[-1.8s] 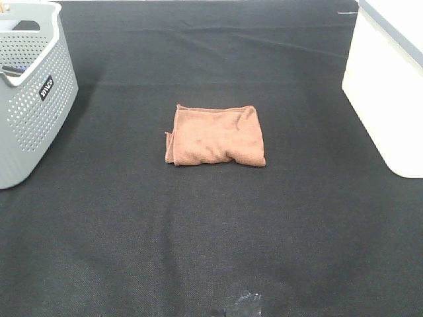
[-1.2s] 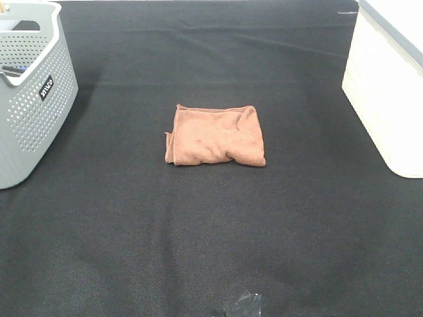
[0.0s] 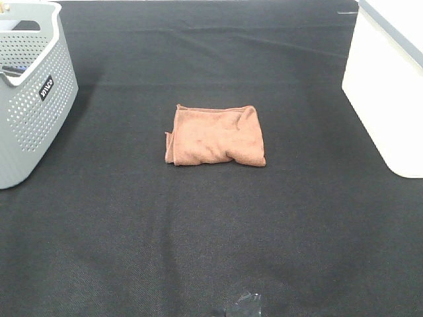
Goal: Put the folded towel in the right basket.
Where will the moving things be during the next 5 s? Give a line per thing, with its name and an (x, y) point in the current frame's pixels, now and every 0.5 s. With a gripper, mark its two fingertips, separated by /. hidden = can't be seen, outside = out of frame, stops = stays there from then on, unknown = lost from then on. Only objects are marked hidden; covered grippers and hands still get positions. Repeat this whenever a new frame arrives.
folded orange towel: (216, 136) (216, 136) (216, 136) (216, 136) (216, 136) (216, 136) (216, 136) (216, 136) (216, 136) (216, 136) (197, 137)
black robot gripper: outside outside outside outside outside outside (332, 39)/(389, 59) (255, 98)/(298, 116) (241, 129)/(279, 142) (231, 124)/(267, 139) (195, 127)/(227, 140)

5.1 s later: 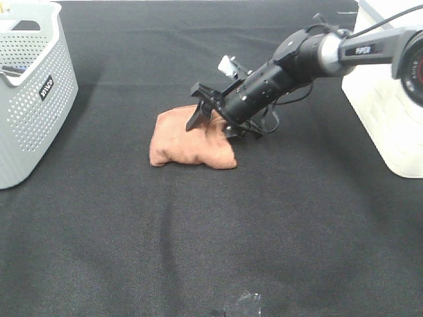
folded orange towel: (192, 137) (197, 133) (266, 33) hidden hidden hidden hidden hidden hidden hidden hidden
black robot gripper: (187, 129)/(218, 141) (201, 132)/(212, 135) (270, 16)/(280, 20) outside outside outside outside outside outside outside outside

